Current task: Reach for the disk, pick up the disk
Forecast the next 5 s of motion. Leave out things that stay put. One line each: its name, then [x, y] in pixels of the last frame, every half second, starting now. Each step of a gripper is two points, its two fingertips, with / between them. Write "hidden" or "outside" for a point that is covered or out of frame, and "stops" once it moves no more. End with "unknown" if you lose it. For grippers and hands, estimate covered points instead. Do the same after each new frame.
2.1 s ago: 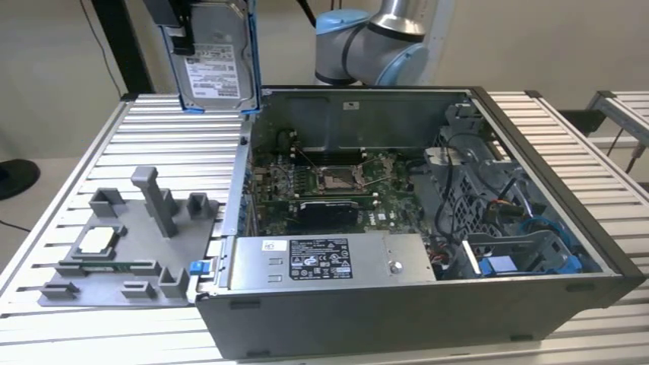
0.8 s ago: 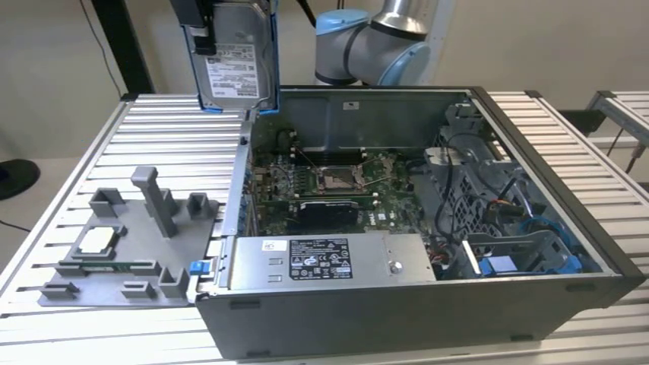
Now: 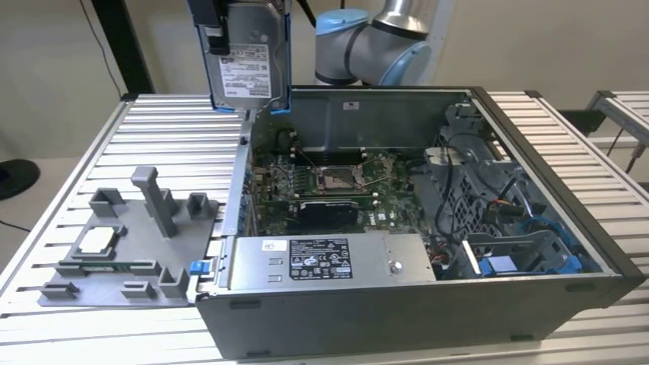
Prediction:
hard disk in blue caddy: [247, 55] [258, 55] [269, 54] [284, 54] [295, 54] [305, 54] [315, 54] [326, 54] [335, 54] [345, 54] [355, 54]
black robot gripper: [219, 54]/[223, 45] [231, 54]/[234, 45] [243, 54]/[246, 45] [259, 54]/[261, 45] [270, 54]/[272, 45] [281, 54]/[282, 45] [291, 54]/[292, 45] [302, 54]/[302, 45] [313, 54]/[312, 45] [323, 54]/[322, 45] [334, 54]/[333, 45]

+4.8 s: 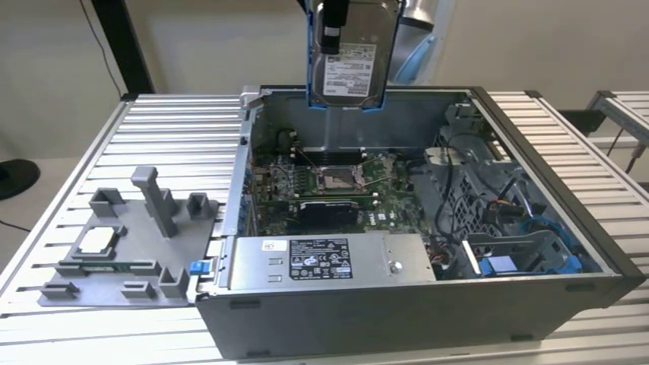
hard disk in blue caddy: [351, 54] [362, 53] [373, 53] [383, 53] [393, 53] [404, 53] [414, 53] [424, 53] [434, 53] [444, 53] [453, 53]
black robot gripper: [330, 54]/[329, 45] [341, 54]/[339, 45] [352, 54]/[350, 45] [363, 54]/[361, 45] [374, 54]/[371, 45] [384, 54]/[381, 45] [394, 54]/[391, 45] [405, 54]/[402, 45] [416, 54]/[412, 45] [427, 54]/[423, 45] [436, 54]/[432, 45]

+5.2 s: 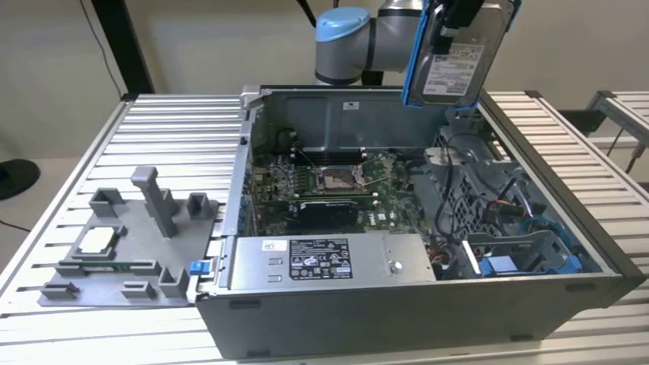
hard disk in blue caddy: [456, 53] [465, 52] [470, 52] [472, 52] [475, 52] [477, 52] [478, 52] stops
black robot gripper: [440, 54]/[435, 45] [449, 54]/[444, 45] [455, 54]/[450, 45] [457, 54]/[452, 45] [459, 54]/[454, 45] [462, 54]/[456, 45] [462, 54]/[456, 45] stops

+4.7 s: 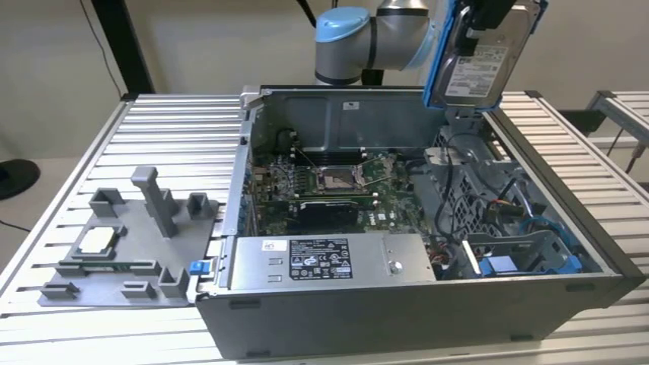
hard disk in blue caddy: [481, 54] [482, 55] [484, 57] [486, 58] [488, 60] [494, 65] [500, 70] [506, 75] [512, 81] [521, 89] [532, 99]
black robot gripper: [465, 56]/[459, 47] [467, 57]/[461, 48] [469, 59]/[463, 50] [471, 60]/[465, 51] [473, 62]/[467, 53] [478, 68]/[472, 58] [484, 74]/[477, 63] [489, 80]/[483, 69] [496, 86]/[488, 75] [503, 94]/[496, 83] [512, 105]/[504, 93]

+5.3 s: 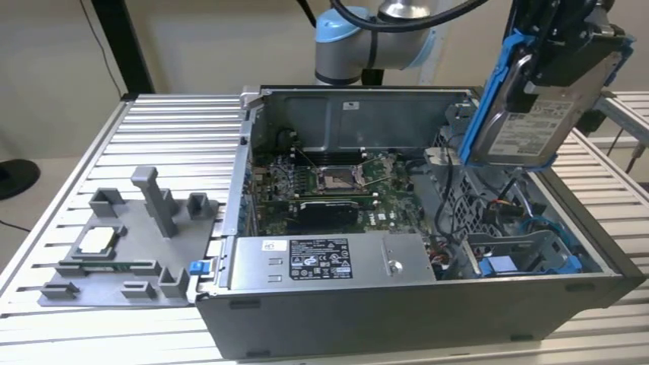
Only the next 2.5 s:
hard disk in blue caddy: [538, 104] [550, 117] [562, 130] [571, 140] [578, 150] [584, 157]
black robot gripper: [517, 112]/[509, 99] [529, 126]/[520, 113] [540, 140]/[530, 126] [549, 151]/[539, 137] [557, 161]/[546, 146] [564, 169]/[553, 154]

